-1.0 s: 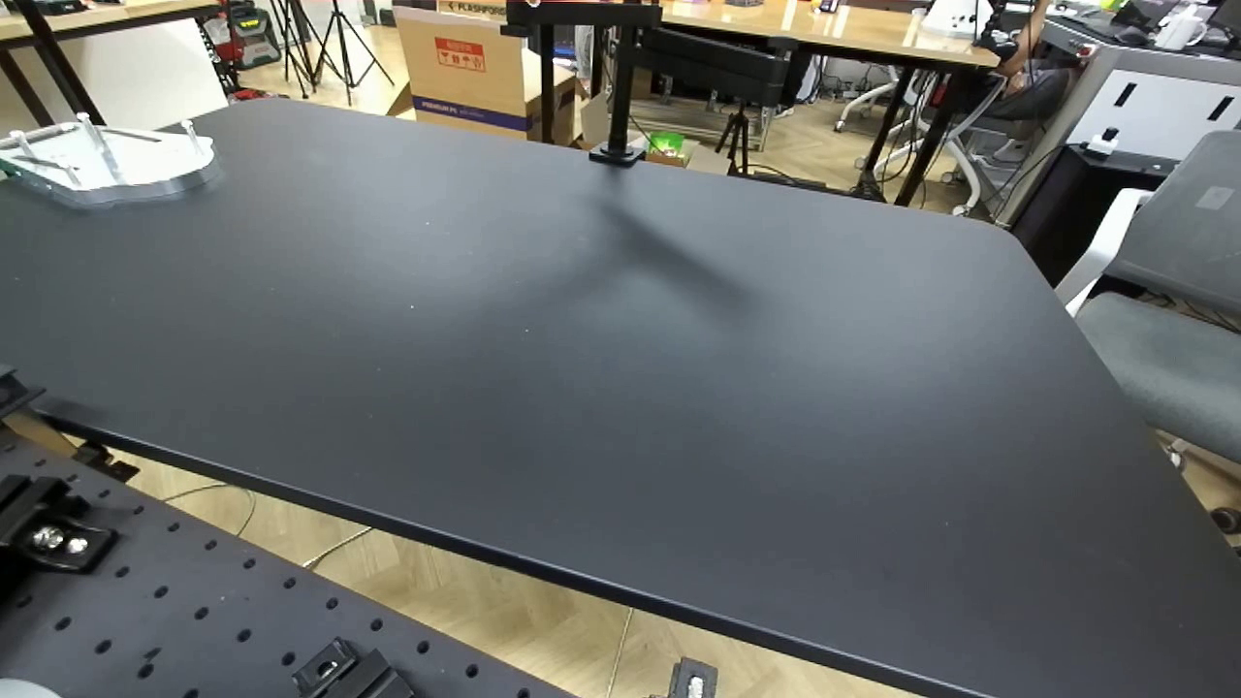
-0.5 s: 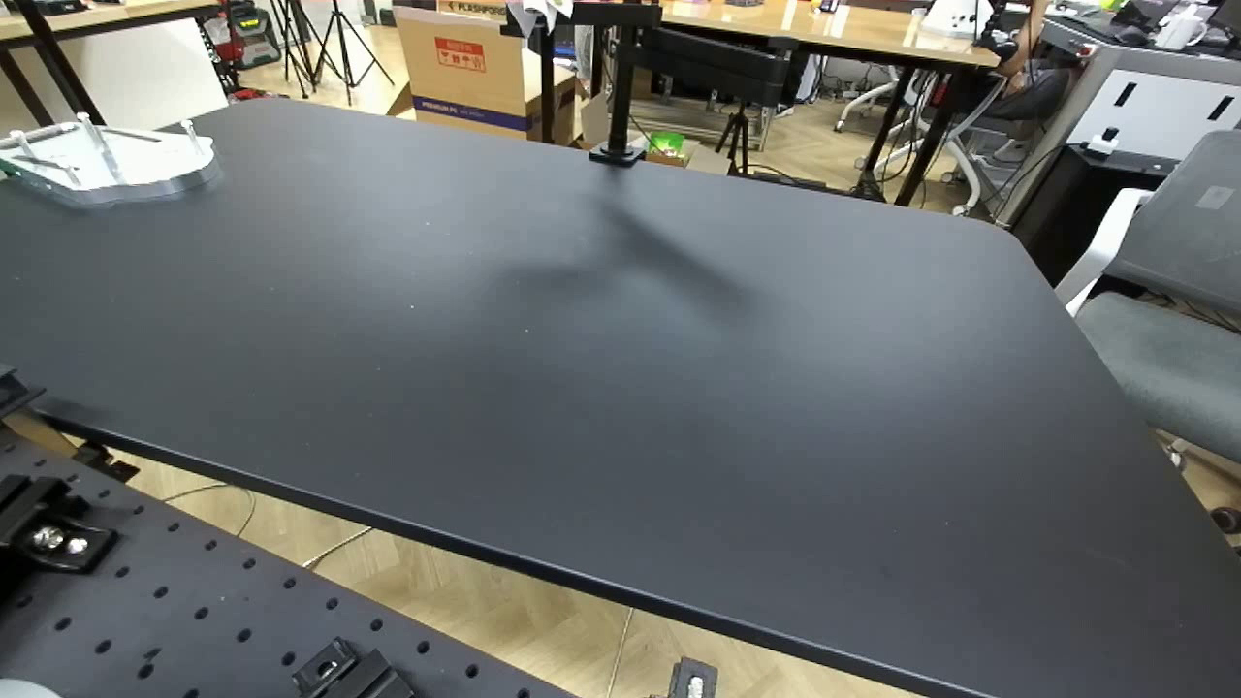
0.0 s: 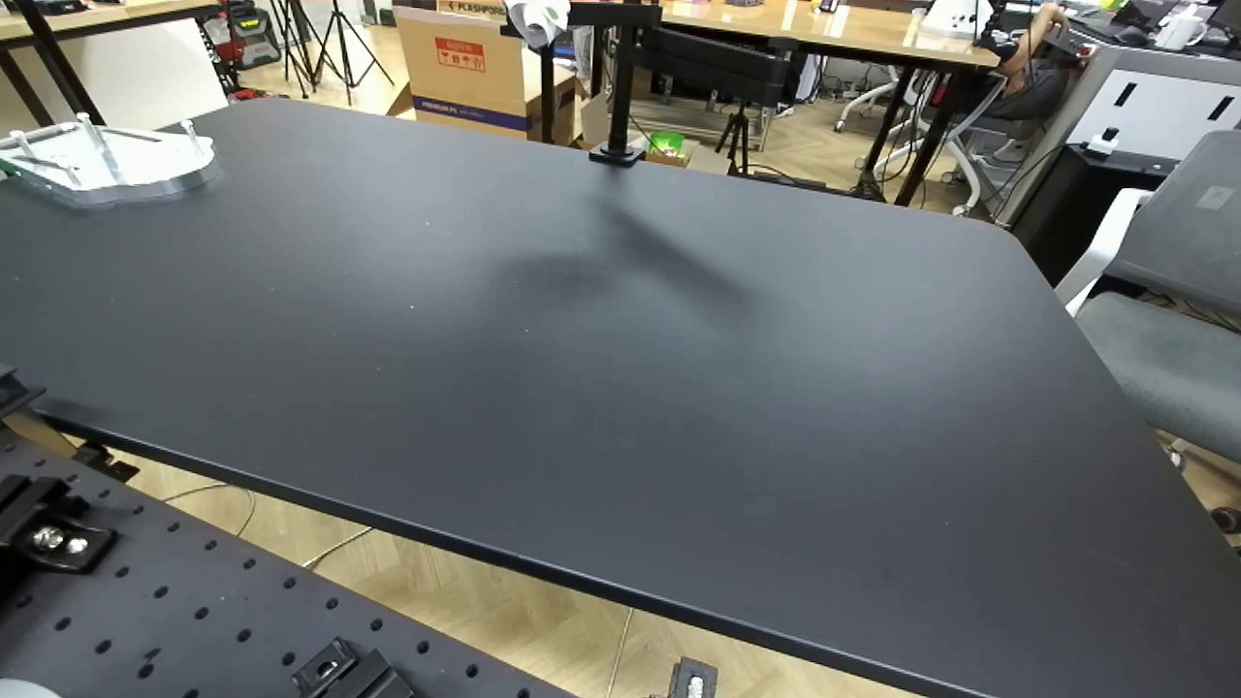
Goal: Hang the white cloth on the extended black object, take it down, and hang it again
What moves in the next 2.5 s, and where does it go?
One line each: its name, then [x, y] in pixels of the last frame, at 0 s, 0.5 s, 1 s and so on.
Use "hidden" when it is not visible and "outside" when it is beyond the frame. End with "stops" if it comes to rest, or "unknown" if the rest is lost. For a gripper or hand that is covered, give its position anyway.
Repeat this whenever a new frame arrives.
white cloth: [537, 15] [535, 18] [537, 29] [540, 44] [543, 58] [545, 70]

